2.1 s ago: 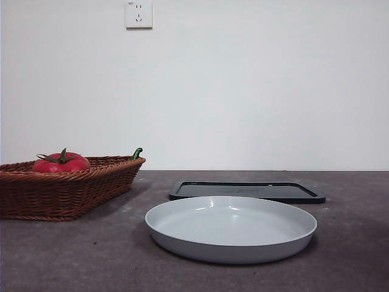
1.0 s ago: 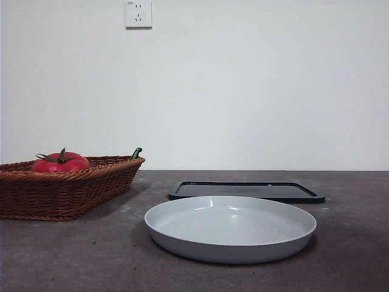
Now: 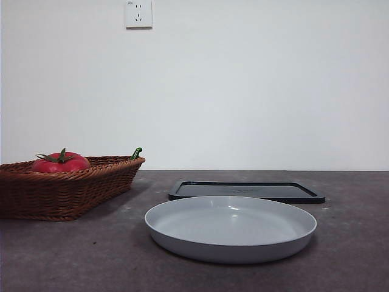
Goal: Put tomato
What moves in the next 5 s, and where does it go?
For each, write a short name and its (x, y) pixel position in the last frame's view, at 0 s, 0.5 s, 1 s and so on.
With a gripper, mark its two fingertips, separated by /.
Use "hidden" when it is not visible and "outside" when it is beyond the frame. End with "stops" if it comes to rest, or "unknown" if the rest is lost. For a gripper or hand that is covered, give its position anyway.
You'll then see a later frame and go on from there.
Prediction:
red tomato: (60, 175) (60, 175) (60, 175) (60, 175) (60, 175) (60, 175) (60, 175) (56, 176) (61, 169) (107, 101) (190, 123)
left gripper: outside outside outside (24, 16)/(53, 0) (28, 59)/(62, 46) (35, 124)/(74, 117) (40, 155)/(79, 150) (38, 173)/(78, 171) (43, 169)/(80, 167) (87, 98)/(124, 90) (171, 124)/(207, 109)

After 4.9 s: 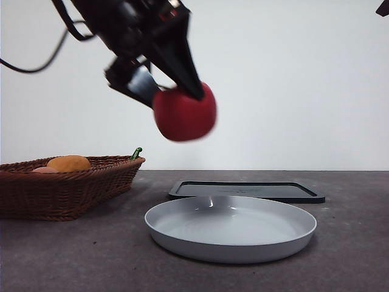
red tomato: (185, 112) (223, 189) (227, 201) (233, 200) (232, 200) (229, 199) (231, 199) stops
left gripper: (165, 114)/(201, 97) (203, 184)/(242, 180) (206, 193)/(247, 189) (207, 185)/(253, 176) (165, 114)/(205, 94) (67, 27)/(97, 0) outside outside outside outside outside
right gripper: (354, 0)/(379, 14) (354, 0)/(379, 14) (354, 0)/(379, 14) (354, 0)/(379, 14) (354, 0)/(379, 14) (353, 0)/(377, 14) (348, 0)/(372, 21) (317, 0)/(344, 44) (232, 111)/(268, 134) (213, 164)/(256, 173) (207, 201)/(255, 197)

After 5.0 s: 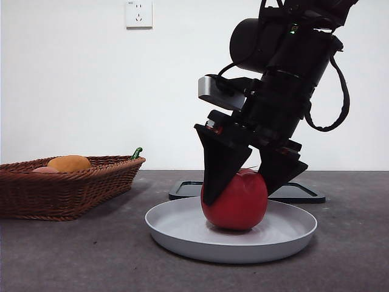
red tomato: (234, 200) (222, 154) (242, 124) (238, 168) (241, 174) stops
right gripper: (207, 203)/(255, 198) (197, 156)/(245, 151) (222, 126)/(261, 126) (220, 171)/(255, 168) (223, 173)/(259, 170) (232, 125)/(270, 129) (284, 5)/(315, 11) outside outside outside outside

